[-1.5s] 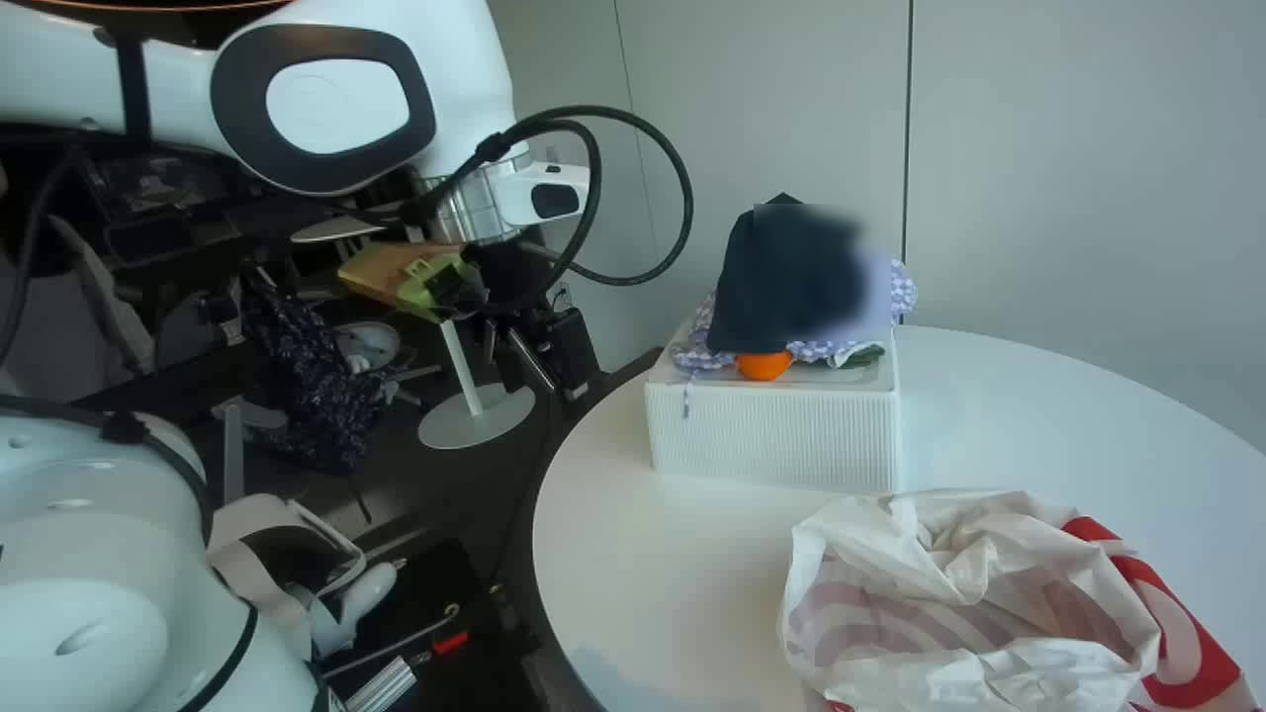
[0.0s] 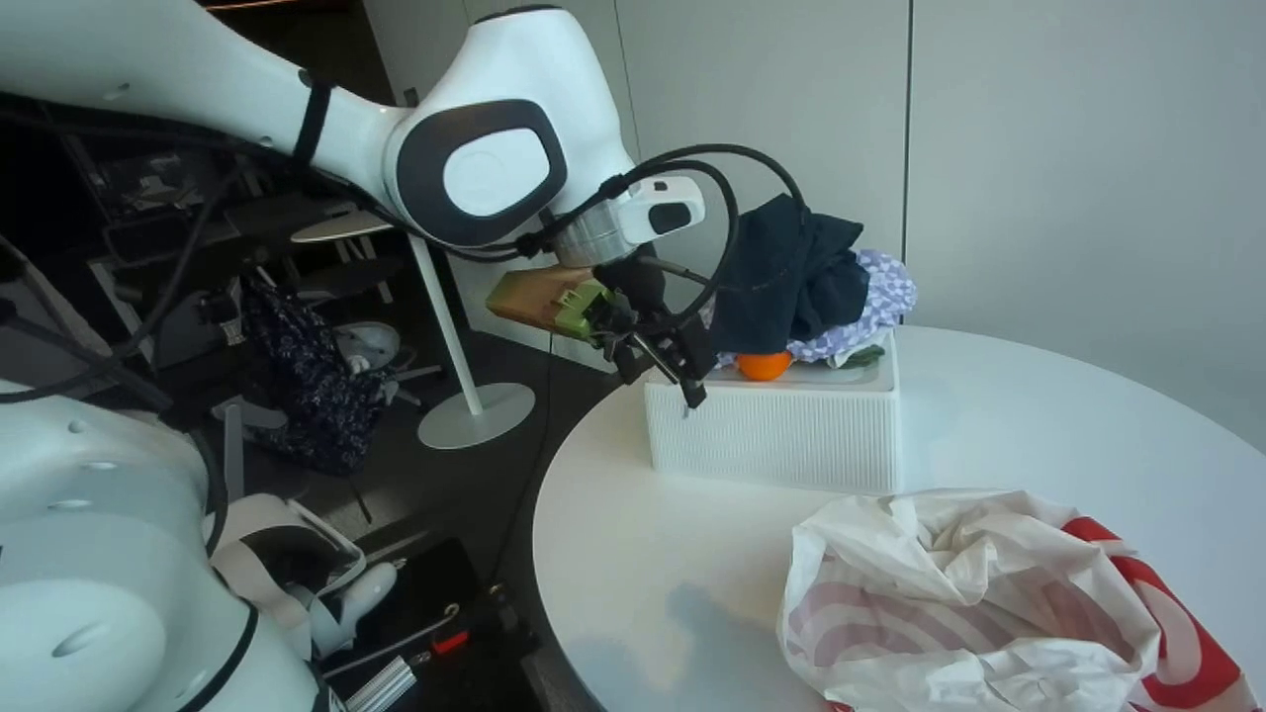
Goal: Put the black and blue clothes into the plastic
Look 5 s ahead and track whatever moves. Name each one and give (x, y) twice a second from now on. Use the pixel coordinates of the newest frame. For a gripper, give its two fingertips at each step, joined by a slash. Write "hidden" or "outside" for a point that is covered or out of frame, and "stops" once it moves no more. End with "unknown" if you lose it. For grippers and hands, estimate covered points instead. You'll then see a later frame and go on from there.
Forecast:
white and red plastic bag: (1005, 621) (1005, 621) (1005, 621) (1005, 621) (1005, 621) (988, 613) (935, 601) (858, 590) (807, 586) (790, 587) (788, 585)
gripper: (696, 402)/(635, 382) (822, 445)/(749, 424) (893, 519)/(815, 483) (895, 569)/(827, 516) (891, 566)/(855, 533) (864, 529)/(861, 527) (794, 518)/(788, 516) (724, 489)/(719, 488) (666, 504)/(661, 503) (655, 481)/(612, 470) (681, 412)/(613, 407)

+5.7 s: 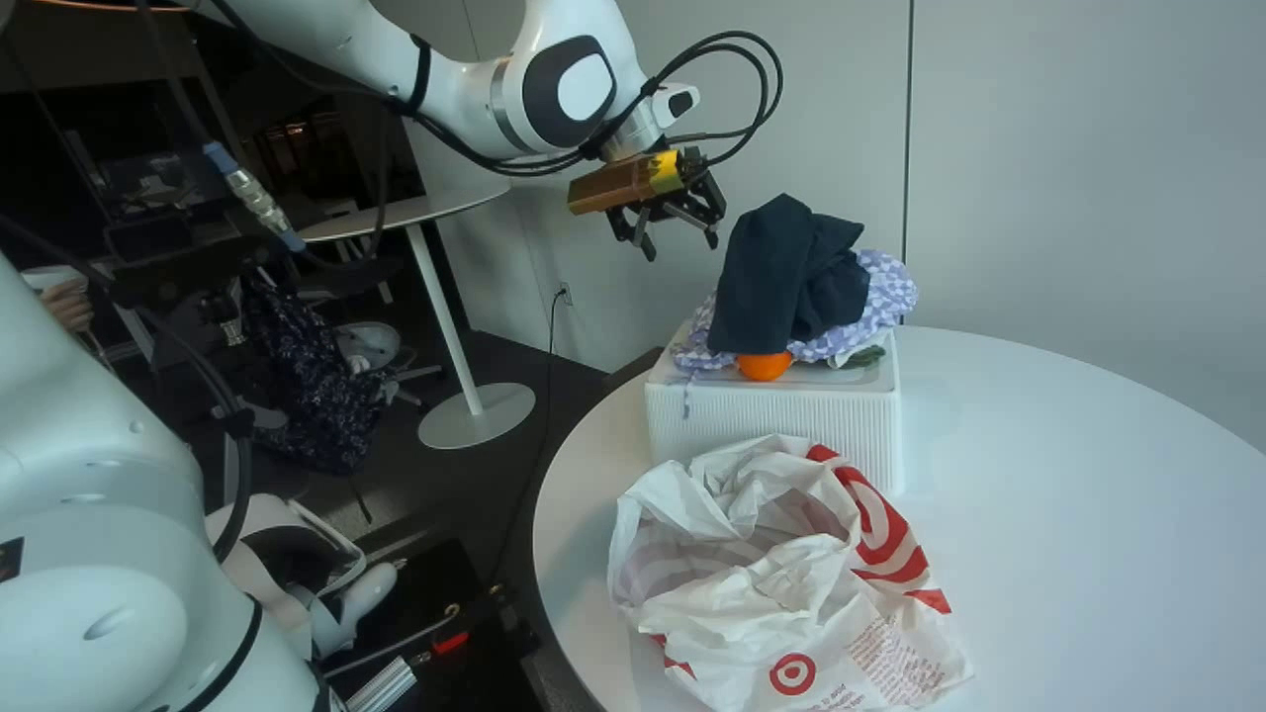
dark navy cloth: (785, 279) (785, 279) (786, 280) (790, 288) (788, 291) (783, 268) (780, 231) (775, 210) (765, 252) (755, 293) (742, 343)
gripper: (714, 248)/(656, 260) (756, 194)/(702, 213) (804, 206)/(752, 226) (831, 239)/(787, 255) (790, 255)/(777, 258) (754, 231)/(749, 231) (734, 141)/(729, 141) (766, 79)/(759, 79) (756, 66)/(749, 66) (743, 99)/(736, 98) (738, 189)/(732, 187)

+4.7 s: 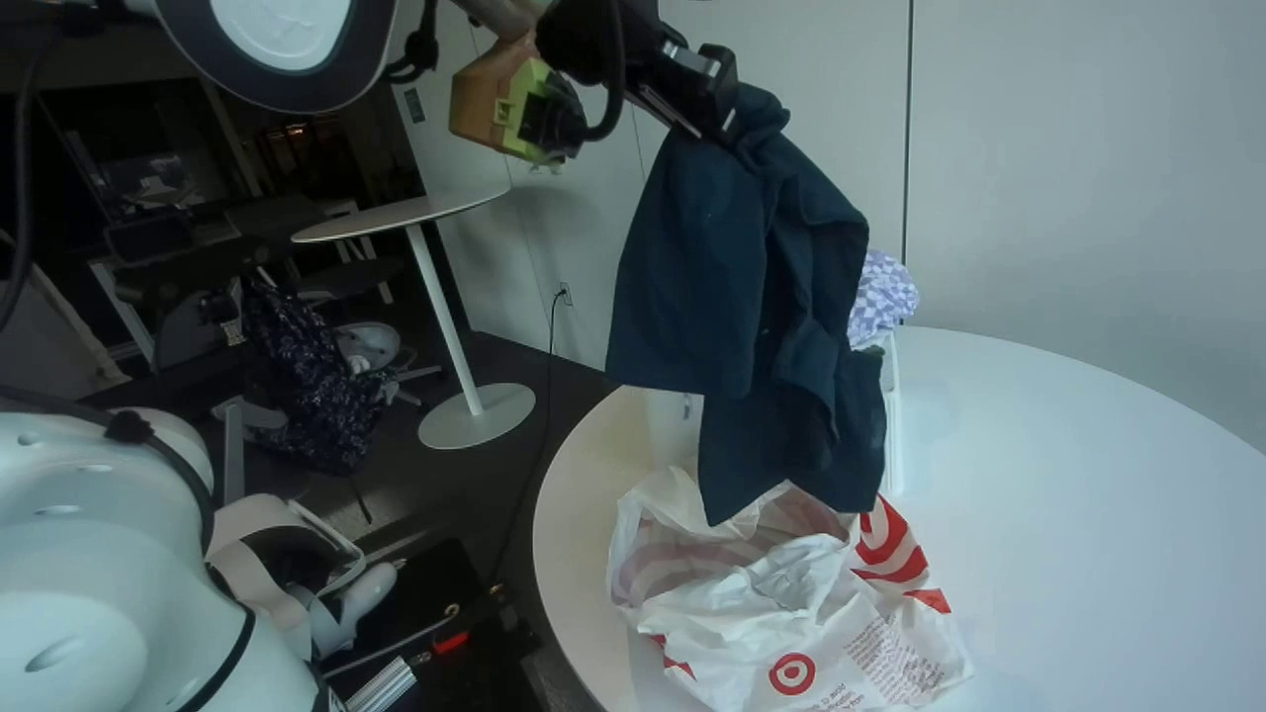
dark navy cloth: (750, 312) (735, 370) (720, 408) (696, 448) (675, 488) (676, 503) (698, 493) (721, 480) (736, 479) (763, 498) (754, 526)
gripper: (744, 142)/(737, 141) (733, 221)/(727, 219) (731, 278)/(725, 276) (688, 328)/(683, 325) (667, 367)/(662, 364) (666, 409)/(661, 407) (701, 377)/(696, 377) (726, 343)/(721, 346) (756, 350)/(750, 353) (802, 386)/(796, 389) (796, 447)/(789, 448)

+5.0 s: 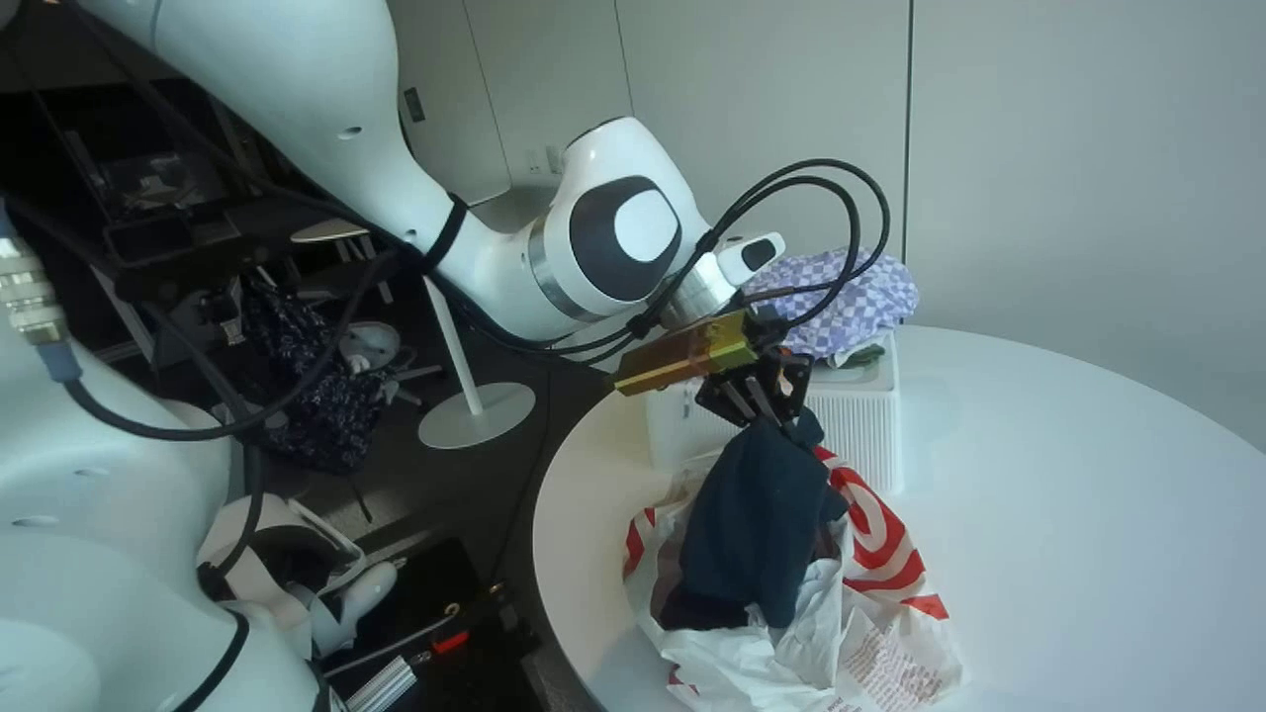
dark navy cloth: (754, 526) (739, 532) stops
gripper: (796, 447)/(789, 448) (730, 480)/(724, 480) (725, 499)/(719, 498) (719, 551)/(714, 549) (721, 561)/(707, 552) (759, 499)/(708, 484) (750, 369)/(692, 368) (702, 261)/(650, 274) (741, 226)/(690, 245) (786, 261)/(735, 275) (810, 296)/(761, 305)

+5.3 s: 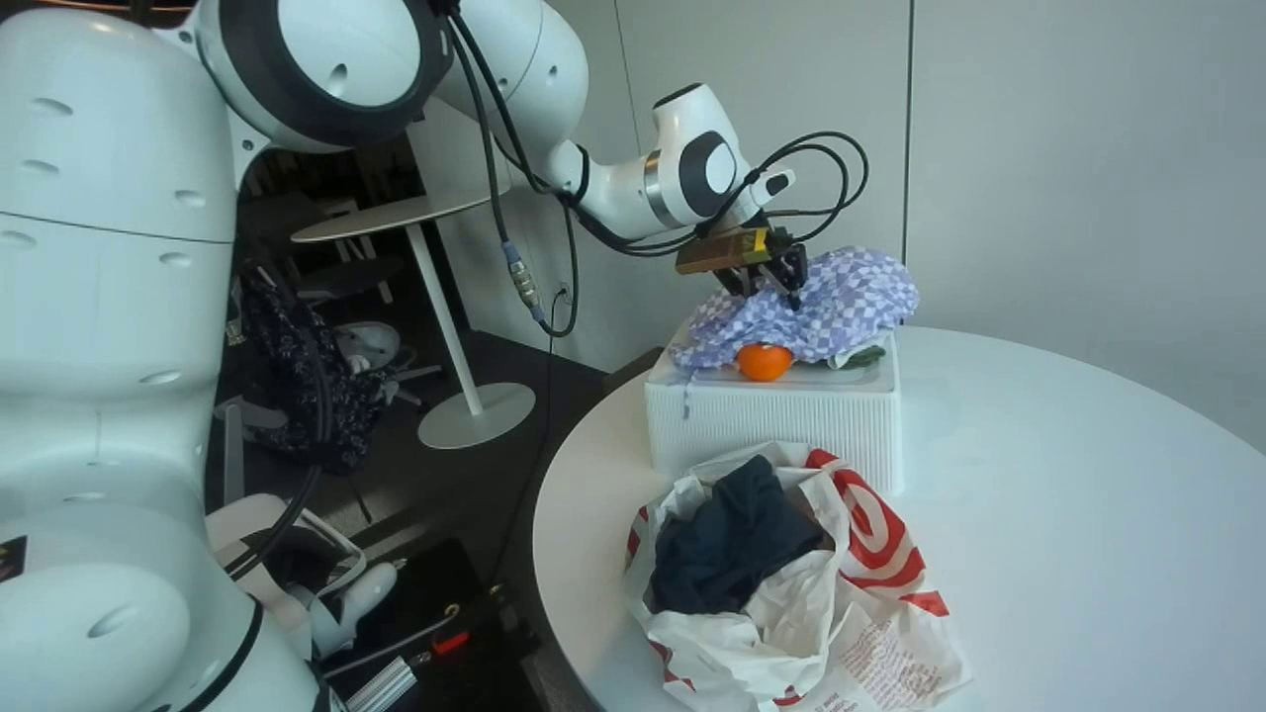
blue checkered cloth: (803, 311) (801, 311) (793, 303) (773, 257) (732, 180) (727, 163) (737, 224) (739, 311) (752, 390) (755, 465) (755, 506)
gripper: (798, 306)/(764, 310) (769, 321)/(765, 321) (745, 291)/(742, 291) (728, 192)/(726, 193) (704, 31)/(701, 32) outside outside (712, 104)/(710, 105) (729, 212)/(726, 212) (730, 322)/(728, 321) (689, 379)/(687, 378)

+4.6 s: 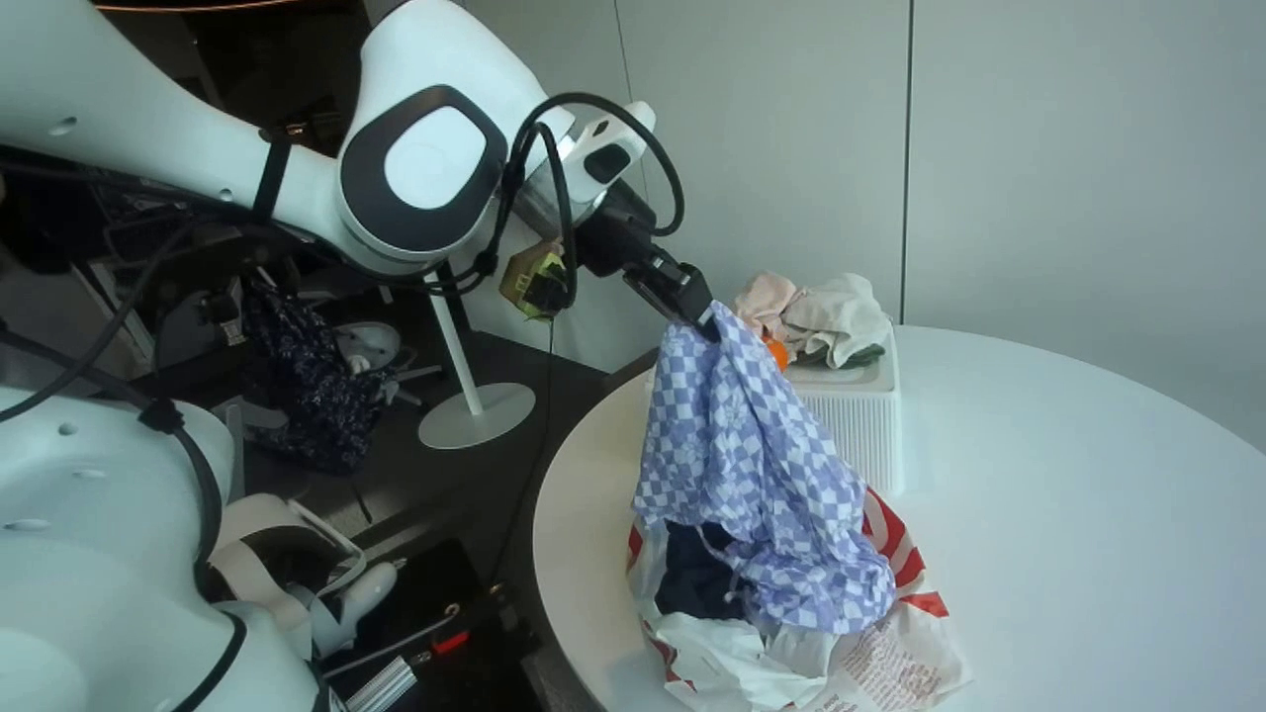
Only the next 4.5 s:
dark navy cloth: (734, 548) (734, 550) (734, 552) (734, 555) (735, 566) (737, 577) (738, 587) (738, 584) stops
blue checkered cloth: (756, 481) (754, 513) (756, 539) (760, 547) (768, 557) (776, 568) (782, 577) (784, 574) (781, 557) (779, 554)
gripper: (720, 335)/(718, 334) (692, 395)/(689, 394) (716, 472)/(714, 471) (718, 506)/(716, 505) (781, 525)/(778, 524) (787, 560)/(785, 559) (777, 583)/(775, 581) (789, 579)/(776, 565) (801, 482)/(763, 452) (771, 417)/(726, 393)

